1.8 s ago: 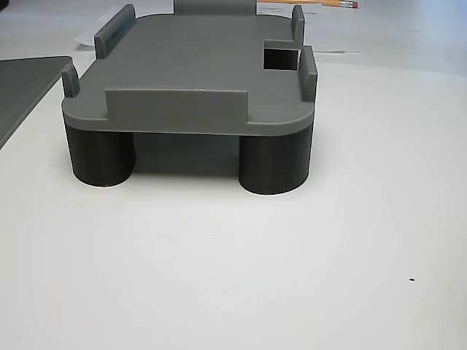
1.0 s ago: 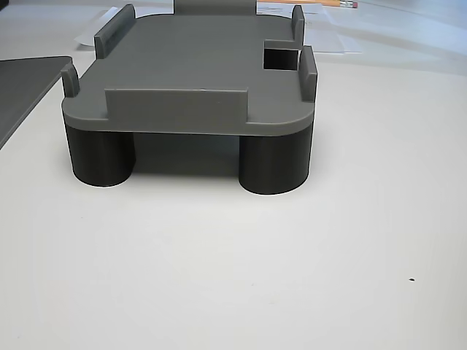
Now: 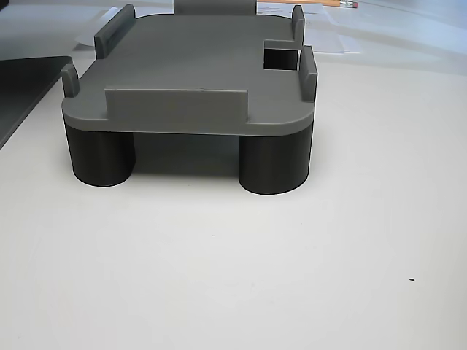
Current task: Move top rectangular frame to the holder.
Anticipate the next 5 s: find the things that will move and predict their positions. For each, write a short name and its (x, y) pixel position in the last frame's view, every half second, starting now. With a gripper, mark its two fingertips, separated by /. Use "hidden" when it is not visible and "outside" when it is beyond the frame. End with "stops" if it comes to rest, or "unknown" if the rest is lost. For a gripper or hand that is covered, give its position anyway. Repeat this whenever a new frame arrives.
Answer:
rectangular frame with tan tape: hidden hidden hidden (200, 3) (202, 8) (203, 16) (195, 28) (197, 39) (198, 45) (199, 51) (199, 55)
black robot gripper: outside outside outside (103, 30)/(118, 23) (98, 40)/(112, 33) (92, 50)/(107, 43) (82, 62)/(100, 56) (86, 69)/(103, 63) (76, 62)/(110, 57) (66, 55)/(117, 51) (58, 49)/(123, 47)

